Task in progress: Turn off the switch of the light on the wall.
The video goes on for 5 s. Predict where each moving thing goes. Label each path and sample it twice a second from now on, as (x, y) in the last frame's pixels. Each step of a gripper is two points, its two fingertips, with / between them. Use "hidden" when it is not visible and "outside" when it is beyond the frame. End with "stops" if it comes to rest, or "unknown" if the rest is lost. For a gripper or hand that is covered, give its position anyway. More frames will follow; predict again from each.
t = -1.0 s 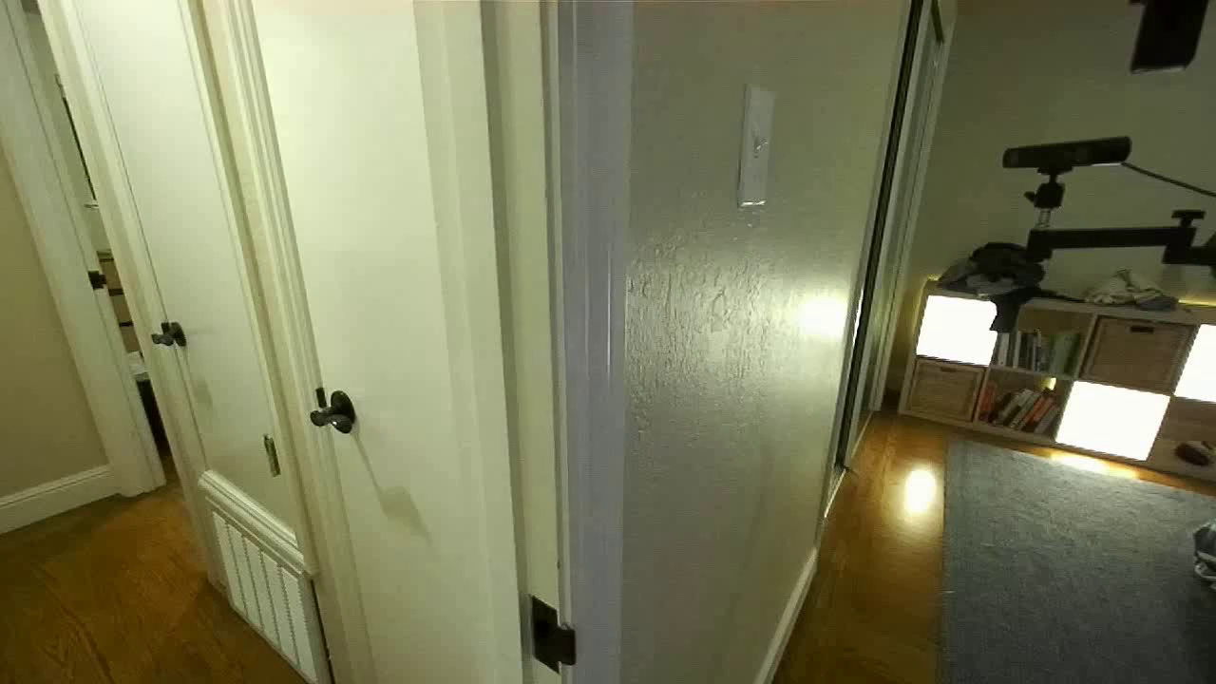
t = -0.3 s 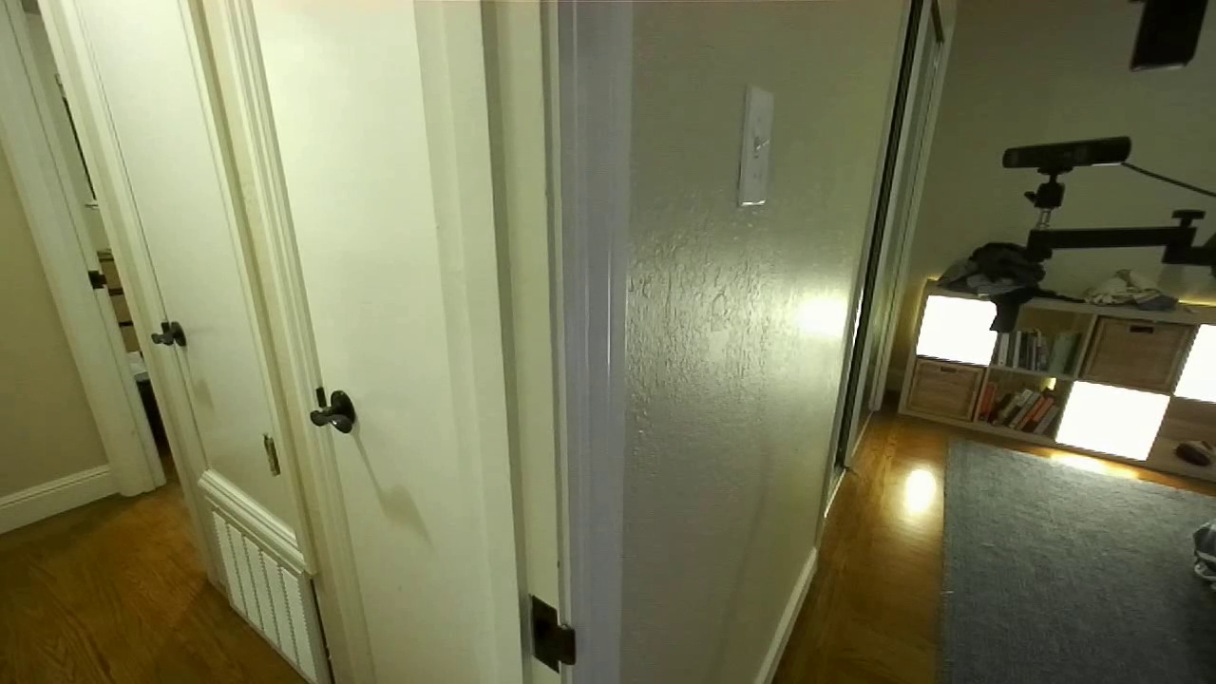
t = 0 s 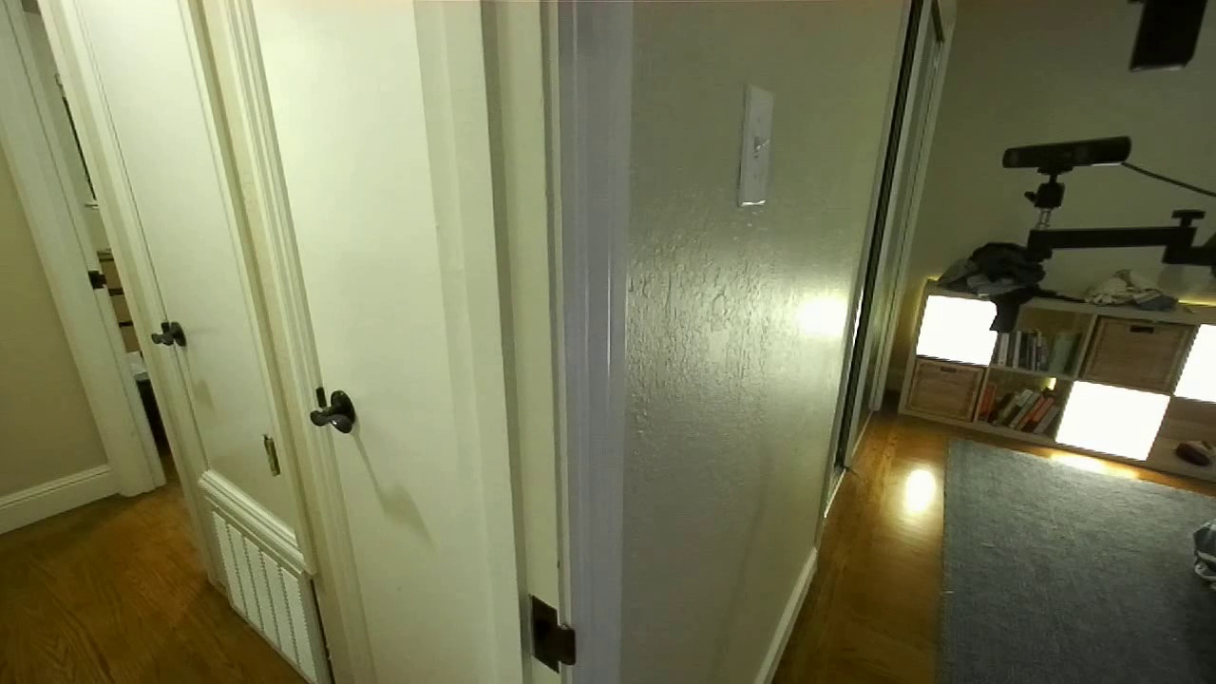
gripper: (1161, 61)/outside (1098, 105)/(1142, 31) (993, 168)/(979, 154) (985, 175)/(965, 169) (980, 179)/(959, 173) (925, 188)/(893, 192) (889, 167)/(852, 167) (885, 169)/(847, 169) (850, 196)/(811, 198) (826, 173)/(802, 176) (799, 144)/(795, 144)

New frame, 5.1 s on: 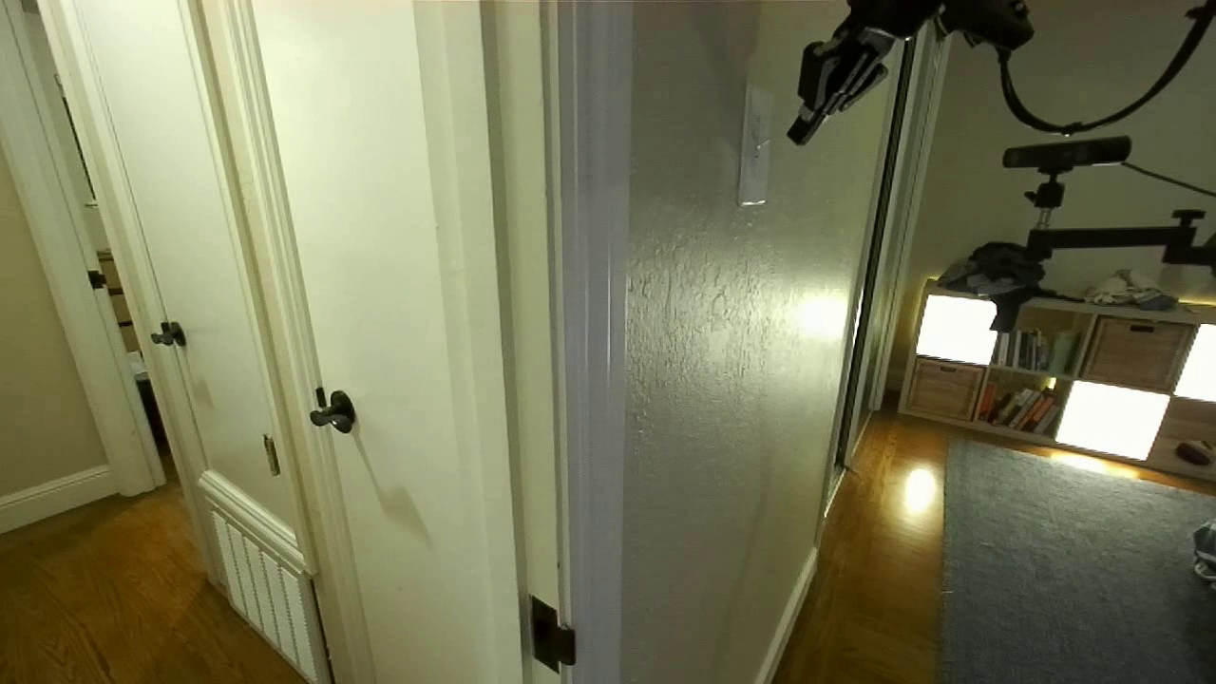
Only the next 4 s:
gripper: (795, 140)/(793, 140) (783, 117)/(781, 117) (771, 116)/(769, 115) (770, 126)/(767, 125) (772, 141)/(770, 141) (770, 158)/(768, 158) (774, 163)/(771, 163) (809, 179)/(807, 179) (867, 211)/(858, 211)

